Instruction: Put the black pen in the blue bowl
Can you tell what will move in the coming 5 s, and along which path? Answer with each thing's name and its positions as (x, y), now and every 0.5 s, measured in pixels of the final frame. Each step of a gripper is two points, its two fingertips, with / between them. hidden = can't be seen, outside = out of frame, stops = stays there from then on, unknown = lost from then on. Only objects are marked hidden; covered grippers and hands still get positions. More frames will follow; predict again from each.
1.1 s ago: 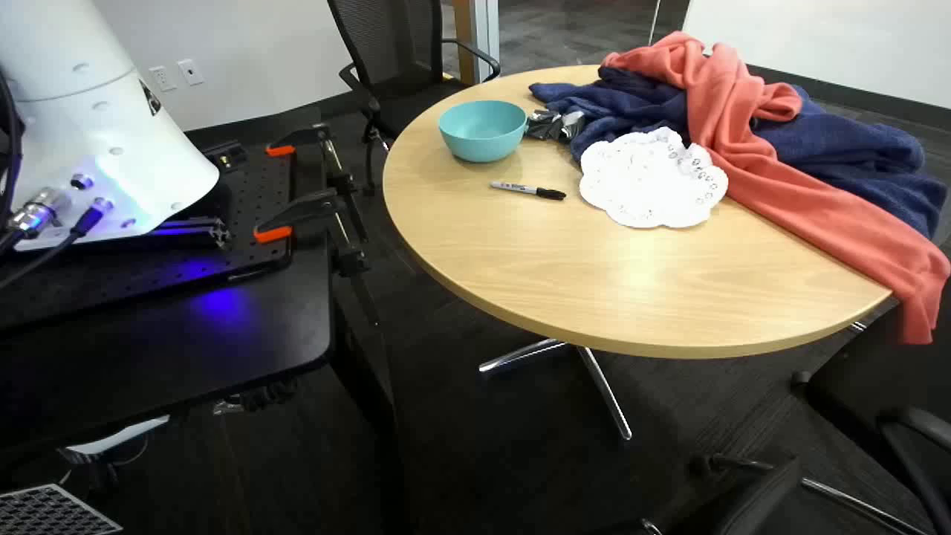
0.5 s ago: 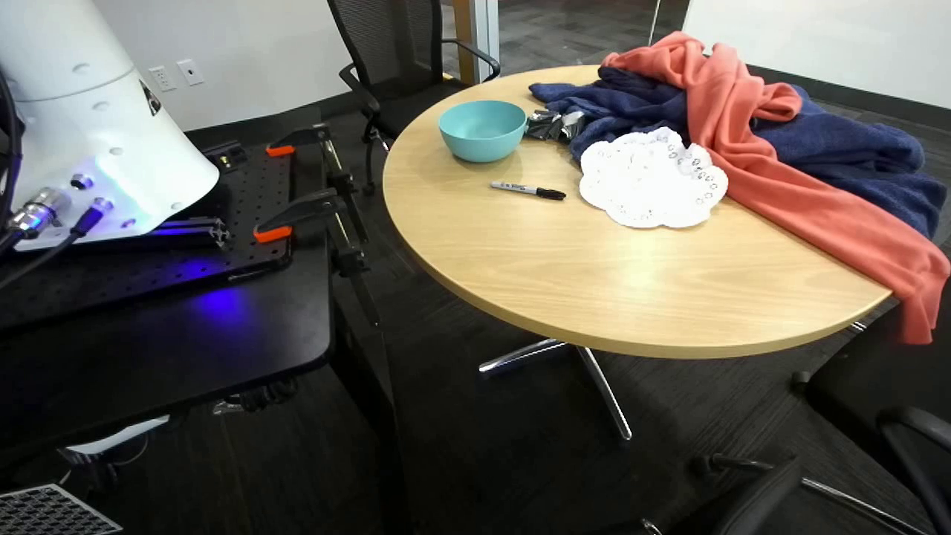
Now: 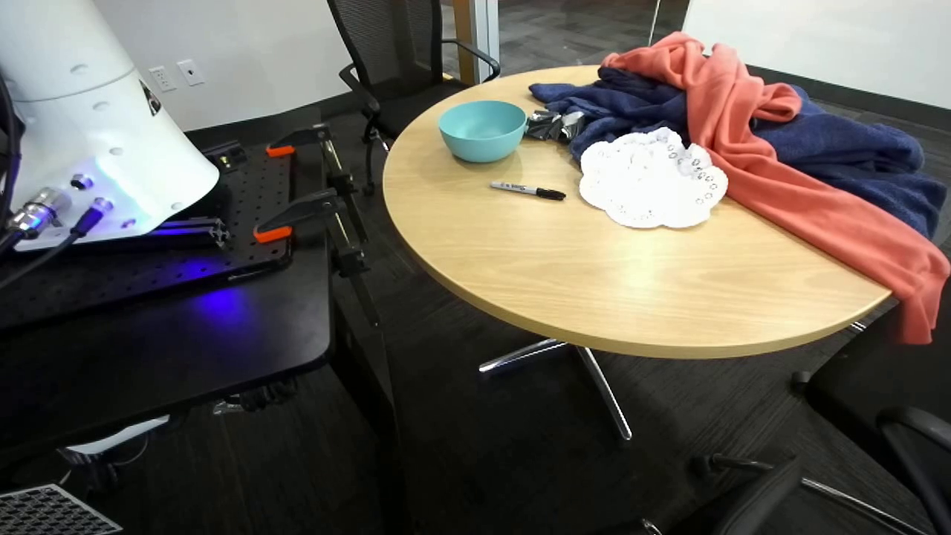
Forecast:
black marker pen: (528, 190) (528, 190) (528, 190) (528, 190) (528, 190) (528, 190) (528, 190) (528, 190) (528, 190) (530, 186) (532, 149)
gripper: outside outside (529, 56)/(532, 34) (533, 116)/(540, 92) (531, 118)/(538, 94) (529, 146)/(539, 120) (530, 174)/(542, 148) (528, 193)/(540, 167) (533, 202)/(540, 185) (538, 192)/(540, 188) (546, 155)/(547, 152)

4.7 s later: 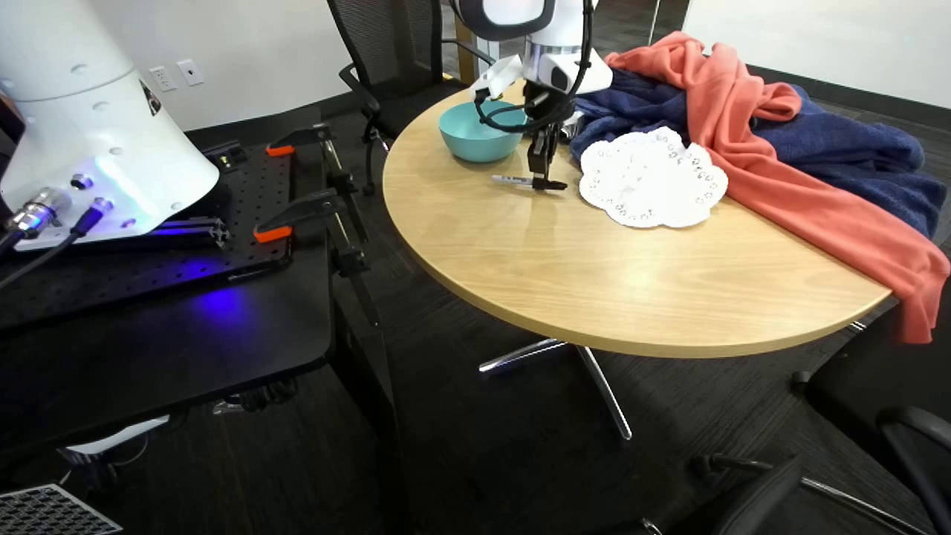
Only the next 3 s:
black marker pen: (530, 183) (533, 133) (514, 112) (494, 93) (484, 105) (483, 135) hidden
gripper: (540, 187)/(541, 183) (547, 136)/(547, 132) (529, 93)/(528, 90) (503, 82)/(502, 79) (491, 96)/(491, 93) (487, 109)/(485, 99) (487, 107)/(484, 87)

